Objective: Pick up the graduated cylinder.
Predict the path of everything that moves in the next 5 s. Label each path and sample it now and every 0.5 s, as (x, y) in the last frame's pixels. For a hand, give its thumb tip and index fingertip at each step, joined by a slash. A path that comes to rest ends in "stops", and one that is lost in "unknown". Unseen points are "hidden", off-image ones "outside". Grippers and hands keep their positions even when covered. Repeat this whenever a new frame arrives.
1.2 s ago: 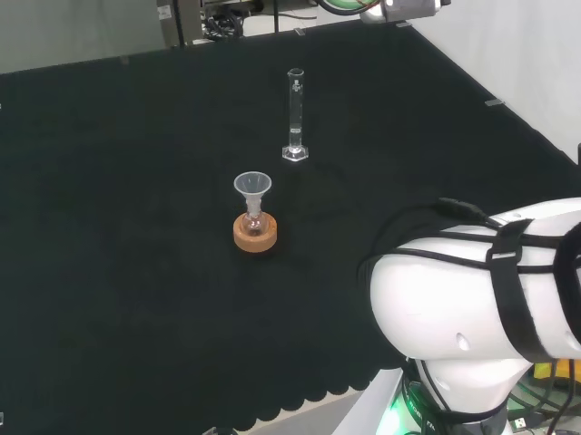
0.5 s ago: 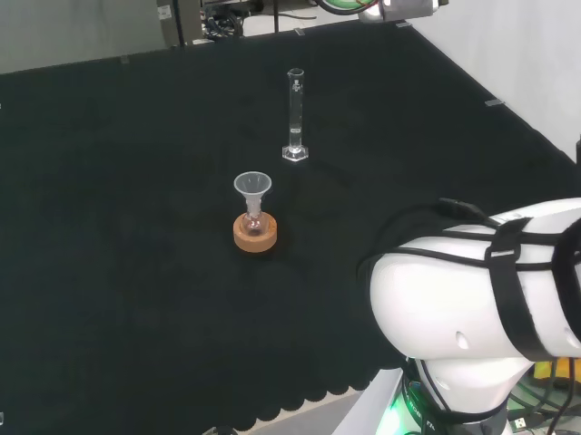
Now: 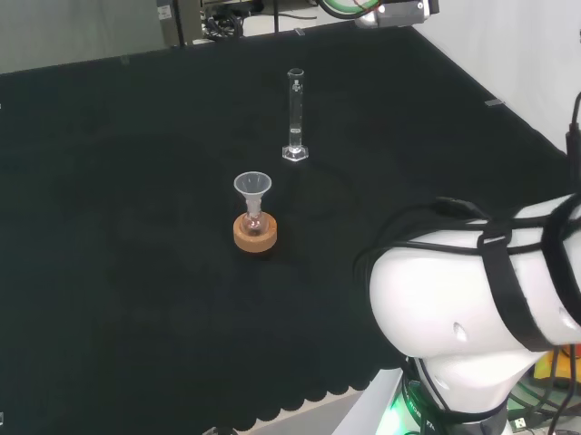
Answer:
black and white robot hand: outside outside (298, 27)/(302, 0) (301, 34)/(304, 1) (301, 51)/(299, 12) (306, 74)/(299, 34) (305, 91)/(296, 51) (304, 108)/(293, 68) (297, 115)/(288, 76) (295, 118)/(288, 81) (294, 120)/(288, 86)

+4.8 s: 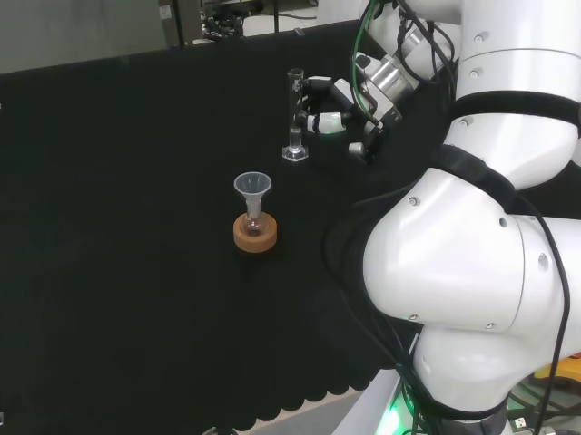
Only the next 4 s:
glass graduated cylinder: (296, 116) (296, 116) (296, 116) (296, 116) (296, 116) (297, 116) (299, 115) (301, 108) (311, 101)
black and white robot hand: (296, 120)/(290, 85) (291, 121)/(286, 87) (284, 121)/(280, 89) (288, 121)/(283, 91) (287, 120)/(282, 92) (284, 120)/(279, 94) (285, 116)/(285, 102) (286, 108)/(287, 95) (295, 101)/(296, 89)

